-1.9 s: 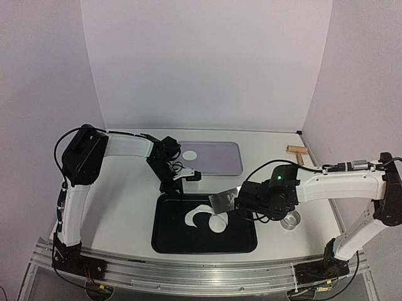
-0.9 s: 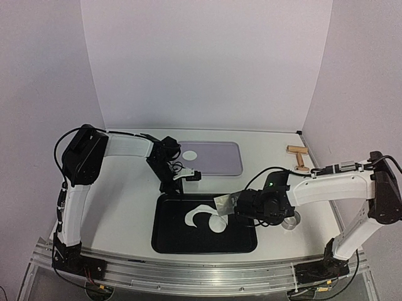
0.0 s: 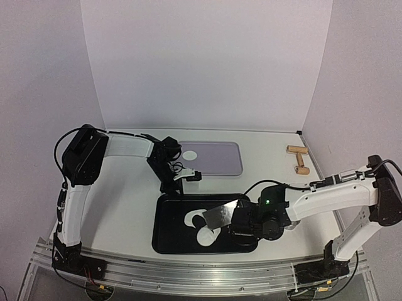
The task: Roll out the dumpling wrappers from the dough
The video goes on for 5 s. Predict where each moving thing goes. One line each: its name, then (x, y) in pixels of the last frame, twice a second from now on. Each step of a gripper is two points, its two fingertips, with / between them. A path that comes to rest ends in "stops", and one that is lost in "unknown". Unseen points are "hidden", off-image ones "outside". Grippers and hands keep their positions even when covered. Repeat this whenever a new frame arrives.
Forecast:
metal spatula with wooden handle: (232, 213) (244, 211) (243, 206) (237, 203) (241, 213) (245, 213) (251, 208) (244, 217) (245, 221) (245, 215) (241, 202)
round white dough wrapper: (205, 236) (210, 235) (212, 235) stops
crescent-shaped white dough scrap: (200, 219) (204, 219) (205, 218) (205, 218) (205, 218) (205, 218) (207, 218) (207, 218) (207, 218) (207, 216) (207, 213)
robot's right gripper: (278, 202)/(276, 197) (292, 199)/(290, 195) (291, 189)/(289, 184) (285, 195)/(283, 190) (286, 200)/(284, 195) (293, 200)/(291, 195) (297, 193)/(295, 188) (294, 197)/(292, 193) (292, 203)/(290, 198) (292, 198)/(290, 194) (281, 192)/(280, 187)

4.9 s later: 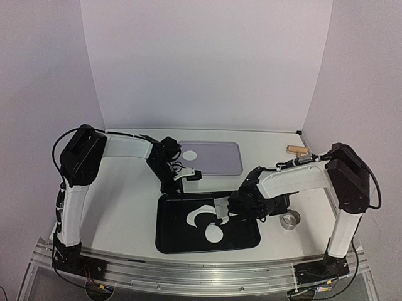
metal spatula with wooden handle: (242, 205) (235, 192) (250, 208) (247, 207) (247, 209) (243, 213) (238, 214) (236, 213) (236, 213) (236, 213) (236, 208)
robot's right gripper: (286, 193)/(285, 188) (276, 189)/(275, 184) (294, 210)/(294, 204) (289, 212)/(289, 207) (293, 217)/(293, 212) (283, 219)/(283, 214) (277, 222)/(278, 217) (268, 227)/(275, 206) (269, 222)/(277, 206) (274, 228)/(279, 215) (274, 224)/(277, 213)

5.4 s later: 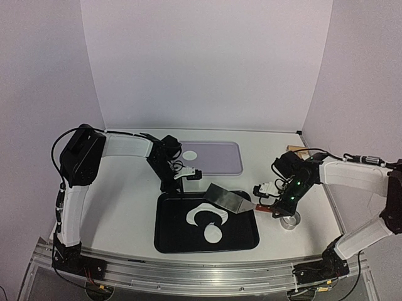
metal spatula with wooden handle: (236, 201) (248, 200) (254, 219) (250, 220) (245, 221) (240, 223) (232, 208) (217, 204) (218, 209) (223, 218) (228, 221)
round white dough wrapper: (213, 234) (212, 234) (212, 234) (207, 234) (202, 235) (198, 235) (198, 235) (198, 235) (198, 235) (198, 240) (199, 242)
robot's right gripper: (274, 215)/(275, 211) (296, 199)/(295, 194) (302, 204)/(300, 199) (295, 210)/(294, 205) (287, 218)/(286, 213) (286, 217)/(285, 211) (277, 199)/(276, 194) (259, 199)/(259, 194) (262, 205)/(261, 199) (270, 214)/(269, 209) (276, 217)/(275, 212)

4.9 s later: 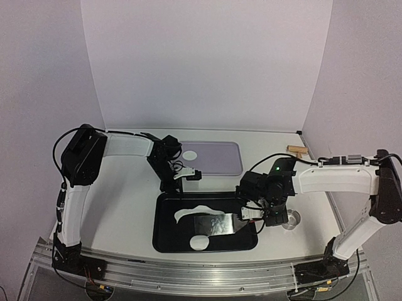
metal spatula with wooden handle: (226, 223) (237, 210) (240, 215) (246, 226) (240, 229) (230, 228) (221, 227) (212, 225) (204, 225) (198, 231) (197, 238)
round white dough wrapper: (199, 242) (199, 242) (199, 242) (199, 242) (199, 242) (189, 240) (180, 239) (173, 238) (166, 237) stops
robot's right gripper: (274, 218)/(273, 212) (284, 210)/(284, 204) (289, 213)/(289, 208) (296, 219)/(295, 214) (289, 221)/(288, 216) (277, 221)/(276, 216) (263, 219)/(262, 214) (254, 222)/(253, 216) (250, 224)/(250, 219) (244, 230)/(243, 224) (244, 235)/(243, 230)

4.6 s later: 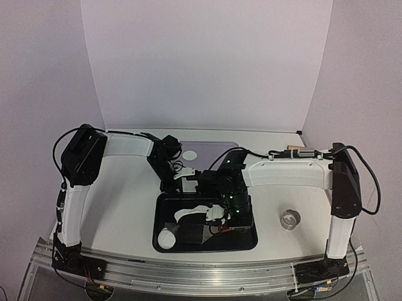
metal spatula with wooden handle: (197, 233) (197, 239) (200, 239) (209, 234) (232, 220) (240, 215) (237, 193) (236, 166) (239, 158) (241, 153) (250, 143)
round white dough wrapper: (166, 239) (165, 240) (169, 237) (179, 230) (201, 214) (209, 210) (208, 185) (212, 159) (220, 153) (218, 155) (218, 156)
robot's left gripper: (182, 196)/(182, 197) (182, 196)/(182, 197) (182, 197)/(182, 197) (182, 197)/(182, 197) (184, 197)/(184, 198) (186, 196)/(186, 199) (183, 186)/(182, 192) (163, 156)/(165, 162) (161, 161)/(162, 167) stops
robot's right gripper: (243, 231)/(243, 225) (244, 235)/(243, 230) (252, 240)/(251, 235) (258, 240)/(258, 235) (283, 225)/(283, 220) (287, 223)/(288, 218) (285, 211)/(286, 206) (269, 179)/(271, 175) (272, 167)/(273, 163) (271, 163)/(273, 158) (275, 155)/(276, 150)

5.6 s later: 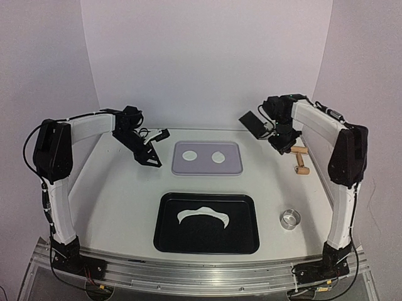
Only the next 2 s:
metal spatula with wooden handle: (260, 130) (268, 147) (276, 164) stops
robot's left gripper: (158, 159)/(160, 165) (153, 163)/(157, 169) (151, 163)/(157, 172) (130, 148)/(145, 154) (98, 180)/(118, 179)
robot's right gripper: (282, 153)/(285, 151) (281, 183)/(285, 183) (272, 182)/(291, 182) (284, 141)/(305, 142) (292, 186)/(312, 185)

